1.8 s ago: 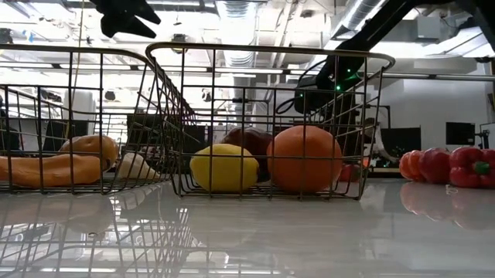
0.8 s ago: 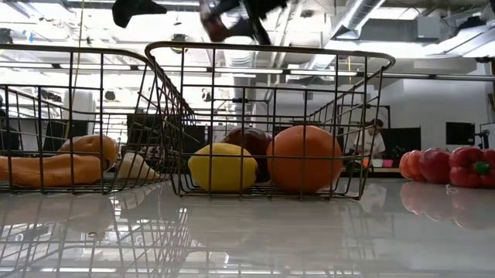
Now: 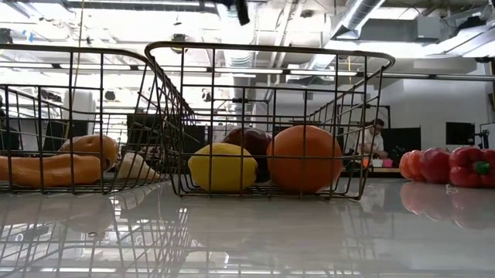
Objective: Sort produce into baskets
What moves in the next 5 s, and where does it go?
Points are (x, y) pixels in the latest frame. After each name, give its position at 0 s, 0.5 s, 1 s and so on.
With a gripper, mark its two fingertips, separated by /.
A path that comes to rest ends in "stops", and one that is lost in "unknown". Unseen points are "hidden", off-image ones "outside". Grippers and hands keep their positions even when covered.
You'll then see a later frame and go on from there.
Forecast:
long red pepper: hidden (71, 141) (15, 152) (2, 155) stops
red bell pepper: (473, 168) (473, 168) (473, 168) (473, 168) (473, 168) (473, 168) (470, 168) (451, 168) (357, 105) (254, 28) (179, 15)
long orange pepper: (48, 170) (48, 170) (73, 170) (79, 170) stops
robot's left gripper: outside outside (161, 30)/(161, 10) (172, 29)/(171, 11) (172, 28)/(172, 9) (172, 30)/(173, 14) (171, 32)/(174, 15) (171, 32)/(174, 15) (171, 32)/(174, 16) (170, 2)/outside (169, 2)/outside
robot's right gripper: outside (144, 18)/(161, 55) (250, 56)/(269, 77) (368, 61)/(378, 70) (465, 117)/(468, 114) (480, 141)/(482, 130) (493, 168)/(489, 154) (466, 166)/(467, 157) (356, 100)/(371, 112) (250, 18)/(260, 49) (176, 3)/(187, 42)

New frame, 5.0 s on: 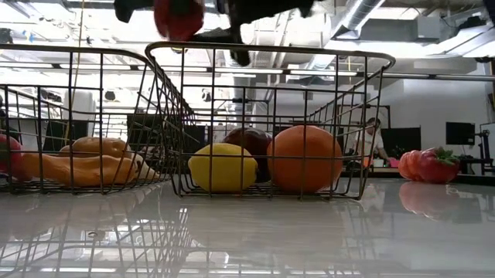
red bell pepper: (179, 15) (74, 134) (79, 158) stops
red strawberry: (438, 166) (438, 166) (438, 166) (438, 166) (438, 166) (437, 166) (422, 163) (357, 131) (277, 61) hidden hidden
long orange pepper: (79, 170) (79, 169) (105, 168) stops
robot's left gripper: (169, 2)/outside outside (161, 9)/outside (162, 11)/outside (162, 13)/outside (160, 17)/(163, 0) (158, 21)/(163, 5) (159, 19)/(162, 3) (160, 16)/outside (157, 28)/(151, 6) (155, 27)/(148, 5)
robot's right gripper: (176, 3)/(187, 42) (166, 32)/(188, 79) (292, 83)/(310, 85) (368, 126)/(383, 122) (417, 140)/(438, 134) (428, 165)/(454, 155) (423, 174)/(448, 166) (345, 136)/(368, 145) (257, 32)/(270, 66) (225, 11)/(239, 55) (250, 54)/(279, 95)

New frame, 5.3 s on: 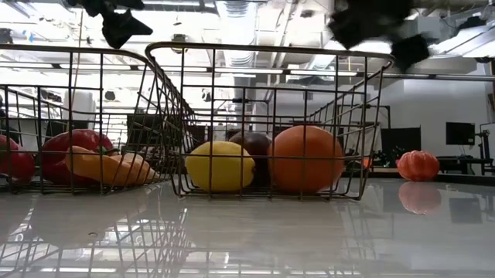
red fruit with green leaves: hidden hidden hidden hidden (389, 91) (332, 107) (272, 125) (262, 135) stops
robot's left gripper: (151, 32)/(144, 9) (151, 34)/(144, 13) (150, 35)/(145, 13) (150, 35)/(145, 13) (151, 34)/(146, 12) (151, 33)/(147, 10) (152, 33)/(147, 10) (152, 33)/(147, 11) (153, 36)/(149, 15) (153, 38)/(151, 19) (154, 41)/(154, 23)
robot's right gripper: (366, 44)/(399, 83) outside outside outside (403, 108)/(436, 122) (295, 45)/(321, 70) (296, 57)/(326, 87) (473, 101)/(474, 112) outside outside outside

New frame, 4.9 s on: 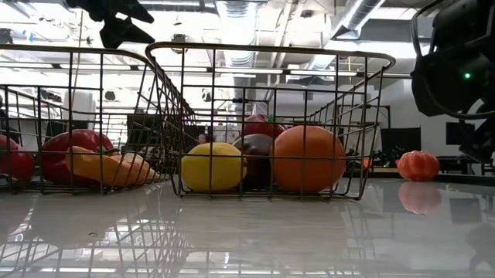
robot's left gripper: (154, 41)/(153, 23) (154, 42)/(154, 24) (155, 34)/(155, 16) (157, 23)/(157, 3) (154, 6)/outside outside outside (151, 8)/outside (152, 15)/outside (155, 23)/(158, 6) (153, 26)/(159, 9)
robot's right gripper: outside outside outside (331, 36)/(336, 50) outside (150, 10)/(156, 30) (193, 52)/(213, 86) (320, 82)/(339, 88) (375, 127)/(388, 125) (407, 151)/(410, 141) (421, 166)/(421, 157)

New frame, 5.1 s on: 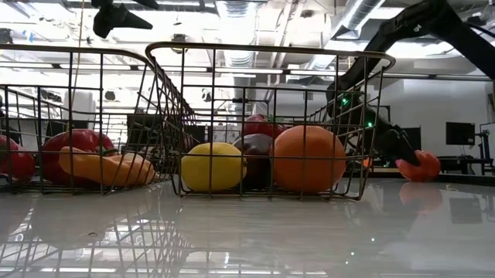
small orange pumpkin: (418, 166) (408, 166) (397, 166) (398, 166) (391, 163) (343, 144) (286, 80) (224, 21) hidden hidden hidden
robot's left gripper: (153, 27)/(159, 10) (152, 27)/(159, 11) (152, 27)/(159, 11) (153, 27)/(159, 10) (153, 27)/(159, 11) (152, 27)/(159, 12) (152, 27)/(159, 12) (153, 27)/(159, 11) (158, 14)/outside outside outside
robot's right gripper: (421, 165)/(420, 158) (385, 141)/(390, 139) (390, 141)/(398, 140) (409, 162)/(414, 160) (395, 158)/(400, 157) (356, 135)/(362, 144) (297, 70)/(300, 91) outside/(234, 27) outside outside outside

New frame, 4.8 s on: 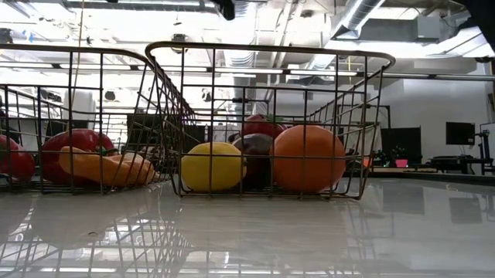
red bell pepper: (79, 158) (75, 157) (71, 157) (71, 157) (71, 157) (61, 155) (43, 151) (46, 154) stops
small orange pumpkin: hidden hidden (128, 128) (128, 128) (128, 128) (121, 136) (110, 152) (120, 158) stops
long orange pepper: (106, 168) (106, 168) (106, 168) (106, 168) (106, 168) (84, 165) (40, 160) stops
wire basket: (87, 120) (87, 120) (87, 120) (87, 120) (87, 120) (83, 122) (76, 125) stops
robot's left gripper: outside outside outside outside (136, 48)/(132, 23) (136, 89)/(139, 74) (140, 77)/(140, 67) (139, 68)/(138, 60) (138, 66)/(138, 64) (141, 76)/(141, 73) (140, 76)/(141, 74)
robot's right gripper: outside outside/(210, 13) outside/(251, 11) (248, 33)/(261, 58) (280, 36)/(293, 64) (334, 59)/(342, 87) (353, 57)/(356, 87) (352, 59)/(355, 88) (365, 86)/(368, 117) (367, 100)/(372, 128) (377, 130)/(386, 153)

